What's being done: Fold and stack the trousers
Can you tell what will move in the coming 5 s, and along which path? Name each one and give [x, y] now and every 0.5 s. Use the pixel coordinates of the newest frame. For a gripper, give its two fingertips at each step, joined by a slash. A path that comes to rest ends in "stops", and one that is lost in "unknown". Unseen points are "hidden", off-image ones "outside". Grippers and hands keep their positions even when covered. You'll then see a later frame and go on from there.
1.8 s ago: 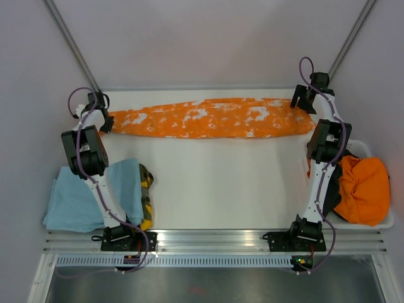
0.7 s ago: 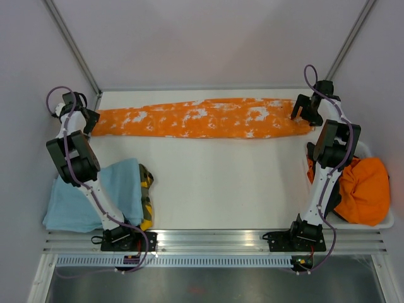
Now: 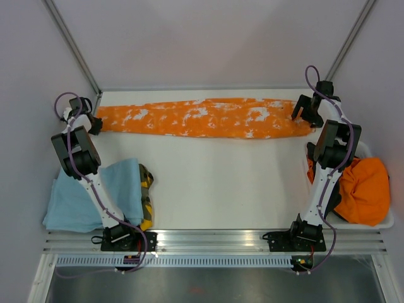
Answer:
orange and white tie-dye trousers: [212, 119] [212, 119] [216, 118] [226, 118] [228, 118] [231, 119] [232, 119] stops
robot's left gripper: [100, 131]/[101, 128] [100, 128]/[100, 128] [104, 96]/[104, 96] [155, 84]/[155, 84] [196, 106]/[196, 106] [205, 112]/[205, 112] [211, 115]/[211, 115] [213, 117]/[213, 117] [215, 118]/[215, 118] [221, 115]/[221, 115] [218, 117]/[233, 117]
robot's right gripper: [294, 119]/[310, 126] [288, 111]/[305, 118] [260, 93]/[274, 99] [225, 102]/[230, 106] [252, 105]/[256, 110] [257, 111]/[262, 115] [262, 112]/[266, 116] [261, 112]/[265, 116] [261, 111]/[265, 115] stops

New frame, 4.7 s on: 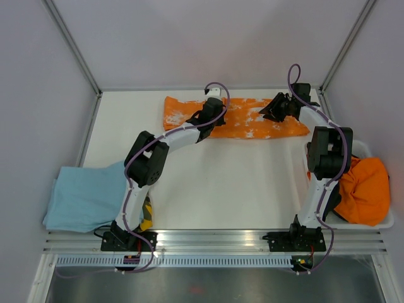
robot's left gripper: [222, 115]/[222, 115] [213, 116]/[230, 116] [148, 105]/[164, 96] [157, 123]/[170, 116] [152, 126]/[163, 119] [154, 128]/[163, 121] [162, 123]/[167, 120] [187, 116]/[187, 116] [187, 126]/[187, 126] [186, 118]/[187, 117] [172, 100]/[181, 97]
robot's right gripper: [260, 113]/[263, 116] [255, 105]/[262, 112] [219, 111]/[231, 116] [220, 116]/[233, 120] [223, 121]/[223, 121] [227, 117]/[227, 117] [238, 117]/[238, 117] [238, 118]/[238, 118] [240, 120]/[240, 120] [238, 110]/[250, 112] [260, 87]/[275, 90]

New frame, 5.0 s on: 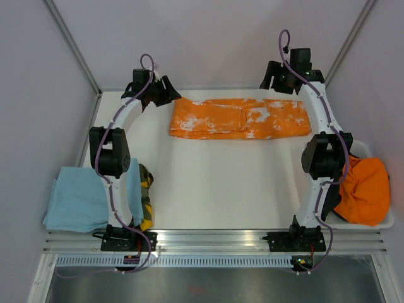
orange and white tie-dye trousers: [240, 119] [240, 119] [240, 119] [240, 119] [240, 119] [240, 119] [241, 119] [241, 119] [238, 118] [224, 113] [206, 107]
robot's left gripper: [172, 100]/[181, 97] [167, 110]/[177, 107] [167, 112]/[176, 109] [162, 112]/[171, 108] [149, 109]/[156, 103] [152, 108]/[159, 102] [169, 109]/[178, 104] [170, 117]/[179, 113] [176, 115]/[176, 115] [160, 96]/[160, 96] [151, 70]/[151, 70]
robot's right gripper: [260, 87]/[275, 90] [240, 112]/[253, 115] [238, 120]/[243, 121] [232, 119]/[232, 119] [213, 96]/[213, 96] [230, 117]/[230, 117] [241, 121]/[249, 122] [239, 112]/[246, 113] [234, 119]/[238, 120] [218, 124]/[220, 124] [219, 111]/[224, 112]

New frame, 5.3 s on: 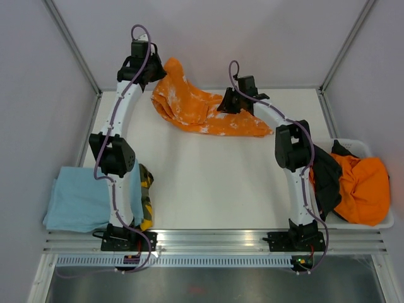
orange and white tie-dye trousers: [206, 109] [214, 110] [223, 111] [232, 113] [234, 114] [234, 115] stops
robot's left gripper: [165, 73]/[165, 73] [187, 69]/[187, 69] [221, 67]/[221, 67] [256, 94]/[256, 94] [264, 103]/[264, 103] [262, 103]/[276, 96] [200, 78]/[207, 73] [217, 105]/[218, 104] [215, 116]/[216, 116] [207, 118]/[214, 116] [190, 106]/[203, 102]
robot's right gripper: [217, 110]/[220, 111] [202, 116]/[204, 117] [254, 88]/[259, 92] [287, 98]/[293, 103] [288, 102]/[294, 107] [285, 103]/[292, 110] [256, 106]/[265, 111] [247, 122]/[248, 122] [258, 141]/[258, 141] [266, 105]/[276, 109] [263, 117]/[279, 122]

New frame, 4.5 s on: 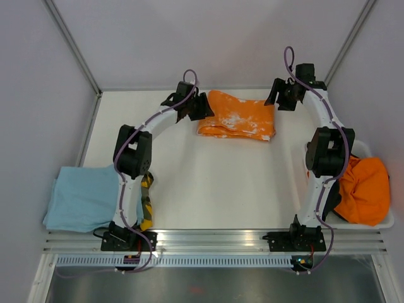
orange and white tie-dye trousers: [236, 117] [236, 117] [236, 117] [234, 117] [204, 122] [152, 125] [110, 159] [106, 173] [102, 182] [97, 189] [99, 192]
robot's left gripper: [205, 117]/[214, 115] [190, 108]/[203, 103] [202, 119]/[213, 114] [208, 116]/[208, 116] [174, 114]/[174, 114] [106, 132]/[106, 132] [62, 163]/[62, 163] [41, 168]/[41, 168] [51, 182]/[51, 182] [50, 193]/[52, 193] [14, 149]/[40, 134]
robot's right gripper: [265, 104]/[277, 109] [263, 118]/[279, 124] [263, 121]/[271, 124] [264, 122]/[264, 122] [235, 127]/[235, 127] [187, 126]/[187, 126] [144, 158]/[144, 158] [128, 163]/[128, 163] [131, 177]/[131, 177] [131, 186]/[131, 186] [139, 192]/[153, 184]

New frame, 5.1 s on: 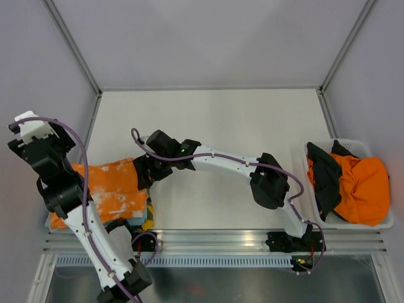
robot's left gripper: [33, 142]/[55, 130] [78, 180]/[78, 180] [84, 203]/[84, 203] [68, 203]/[68, 203] [83, 220]/[83, 220] [52, 167]/[57, 148] [97, 113]/[116, 104] [121, 111]/[140, 107] [123, 114]/[142, 110] [118, 119]/[137, 114] [122, 126]/[140, 120]
robot's right gripper: [139, 188]/[153, 180] [154, 144]/[156, 144] [152, 163]/[153, 162] [131, 175]/[132, 175] [133, 181]/[134, 180] [142, 138]/[157, 130] [231, 88]/[249, 91] [256, 88]/[279, 91] [256, 95]/[279, 97] [262, 96]/[285, 99] [269, 103]/[292, 107]

